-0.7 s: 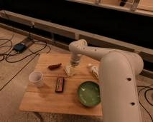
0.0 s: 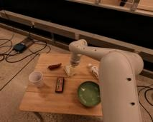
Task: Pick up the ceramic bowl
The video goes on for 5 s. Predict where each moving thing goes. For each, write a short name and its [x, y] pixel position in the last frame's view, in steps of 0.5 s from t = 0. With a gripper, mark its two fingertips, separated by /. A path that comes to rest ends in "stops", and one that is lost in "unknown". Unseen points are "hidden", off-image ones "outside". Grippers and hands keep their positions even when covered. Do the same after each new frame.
green ceramic bowl: [90, 94] [90, 94] [90, 94] [90, 94] [90, 94] [90, 94] [90, 94] [90, 95] [86, 95] [81, 95] [81, 94]
robot's right gripper: [71, 77]/[74, 66] [71, 77]/[74, 66] [71, 77]/[74, 66] [72, 77]/[75, 66] [77, 82]/[81, 71] [80, 87]/[86, 75] [82, 91]/[87, 80] [84, 90]/[88, 82] [85, 88]/[85, 86] [84, 88]/[84, 88] [83, 86]/[84, 85]

